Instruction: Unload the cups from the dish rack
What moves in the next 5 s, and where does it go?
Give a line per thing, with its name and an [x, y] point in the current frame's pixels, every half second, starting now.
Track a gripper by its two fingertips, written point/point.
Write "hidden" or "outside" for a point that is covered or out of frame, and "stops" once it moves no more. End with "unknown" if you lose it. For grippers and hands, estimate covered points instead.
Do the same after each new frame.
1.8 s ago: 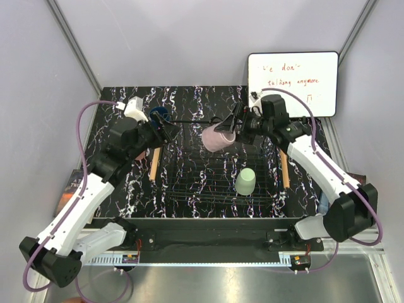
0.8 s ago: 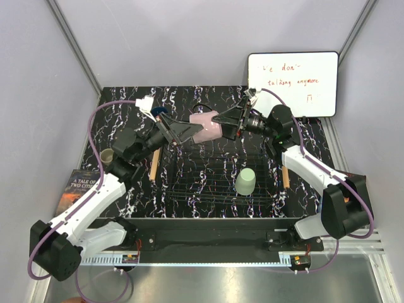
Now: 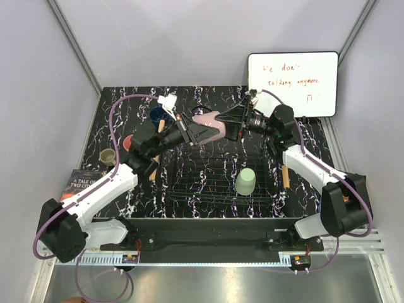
mauve pink mug: [209, 127] [192, 125] hidden hidden [185, 105] [184, 108] [183, 117] [182, 121] [182, 121] [182, 121] hidden
robot's left gripper: [218, 130]/[219, 130] [199, 128]/[201, 128] [189, 82]/[191, 82] [186, 96]/[188, 96] [187, 96]/[189, 96] [189, 108]/[191, 108] [189, 120]/[191, 120] [185, 122]/[194, 121] [179, 97]/[199, 92] [198, 91]/[222, 89] [203, 127]/[228, 130]
robot's right gripper: [215, 119]/[213, 130] [216, 123]/[223, 133] [228, 130]/[241, 139] [232, 143]/[247, 152] [232, 147]/[247, 155] [233, 146]/[249, 154] [233, 146]/[249, 154] [233, 146]/[249, 154] [237, 144]/[255, 151] [251, 162]/[273, 166] [254, 164]/[276, 169]

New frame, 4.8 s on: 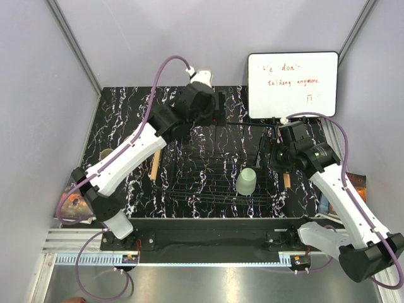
light green cup: [246, 181] [246, 181] [246, 181] [245, 181] [240, 172] [229, 151] [212, 126] [205, 119] [205, 122] [203, 123] [200, 122]
robot's left gripper: [200, 114]/[224, 115] [201, 137]/[225, 140] [186, 135]/[212, 135] [186, 137]/[212, 137] [186, 139]/[212, 140] [170, 134]/[194, 130] [179, 126]/[198, 123] [185, 116]/[200, 117] [208, 118]/[213, 118] [211, 118]/[211, 118] [207, 117]/[209, 117]
robot's right gripper: [254, 164]/[276, 169] [248, 166]/[269, 169] [239, 174]/[260, 174] [238, 182]/[258, 182] [238, 178]/[252, 178] [229, 145]/[244, 145] [214, 126]/[221, 131] [209, 117]/[210, 123] [208, 122]/[208, 128] [211, 126]/[211, 131] [211, 132]/[215, 138]

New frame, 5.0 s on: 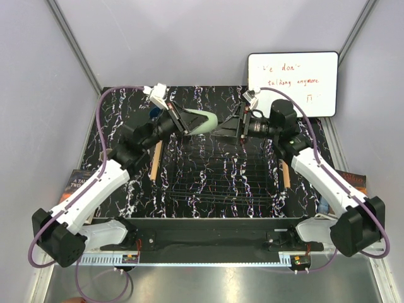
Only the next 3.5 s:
light green cup: [200, 122] hidden hidden [131, 135] [133, 140] stops
robot's left gripper: [206, 116]/[207, 116] [155, 104]/[158, 104] [131, 122]/[134, 121] [137, 131]/[140, 130] [138, 138]/[140, 137] [131, 138]/[147, 133] [132, 108]/[155, 99] [168, 132]/[193, 134]
robot's right gripper: [211, 132]/[216, 138] [231, 136]/[250, 142] [232, 142]/[251, 147] [231, 144]/[250, 149] [231, 146]/[250, 151] [230, 146]/[249, 151] [230, 145]/[249, 149] [235, 139]/[255, 142]

